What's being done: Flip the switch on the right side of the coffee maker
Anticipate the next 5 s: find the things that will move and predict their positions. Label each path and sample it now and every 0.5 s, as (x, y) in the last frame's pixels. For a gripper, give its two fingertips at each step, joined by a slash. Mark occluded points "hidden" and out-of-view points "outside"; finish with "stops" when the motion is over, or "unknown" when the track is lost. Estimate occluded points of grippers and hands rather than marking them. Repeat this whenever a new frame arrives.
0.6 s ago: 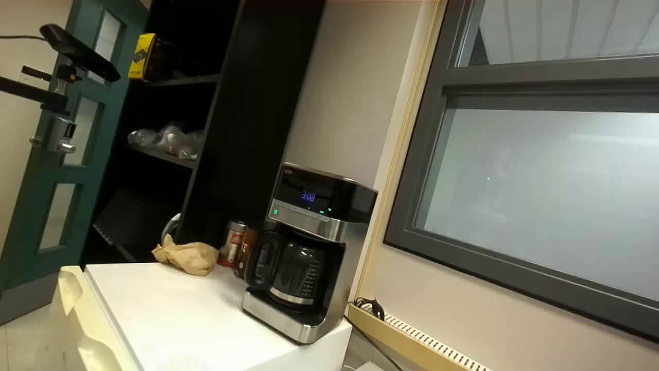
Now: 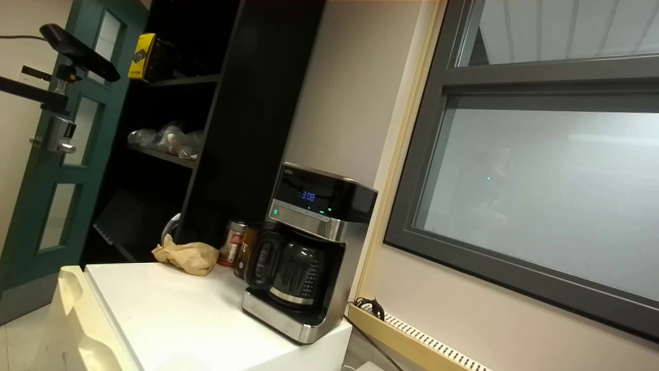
gripper: outside outside outside/(126, 18) (294, 101)/(253, 113) (324, 158)/(323, 158) (322, 186)/(322, 186) (316, 203)/(316, 203) (319, 211)/(319, 212) (323, 219)/(322, 219) (327, 220)/(326, 220) (327, 224)/(326, 224)

